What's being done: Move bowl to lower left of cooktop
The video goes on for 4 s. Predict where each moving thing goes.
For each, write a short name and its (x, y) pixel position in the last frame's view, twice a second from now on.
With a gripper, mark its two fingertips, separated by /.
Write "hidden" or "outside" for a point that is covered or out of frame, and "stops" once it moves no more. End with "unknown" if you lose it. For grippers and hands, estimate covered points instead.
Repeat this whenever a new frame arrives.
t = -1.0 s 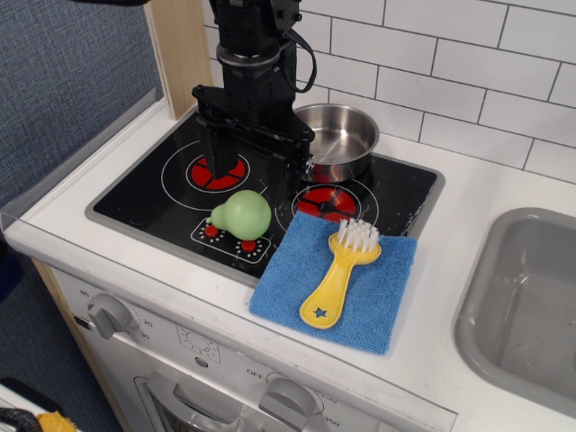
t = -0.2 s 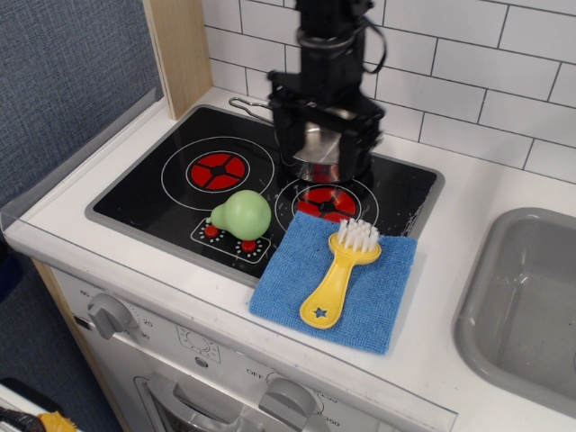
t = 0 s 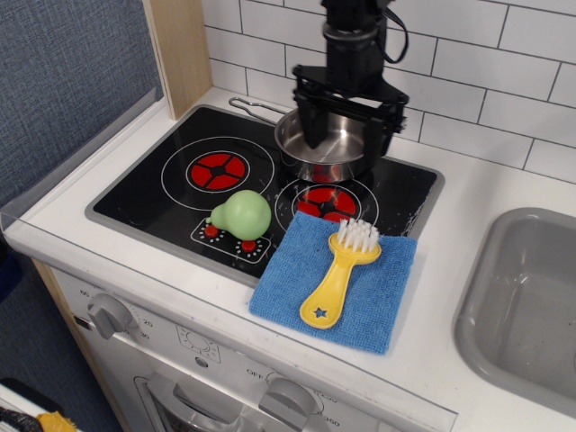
steel pot with wire handle: (324, 142) (324, 143) (321, 144) (288, 144) (176, 98) (137, 138) (143, 175) (142, 178) (144, 180)
black robot gripper: (313, 148)/(372, 164) (335, 161)/(384, 176) (356, 176)/(368, 181) (331, 167)/(344, 172) (229, 122)/(239, 126) (187, 165)/(197, 169) (186, 204)/(196, 208) (163, 192)/(192, 202) (127, 168)/(186, 189)

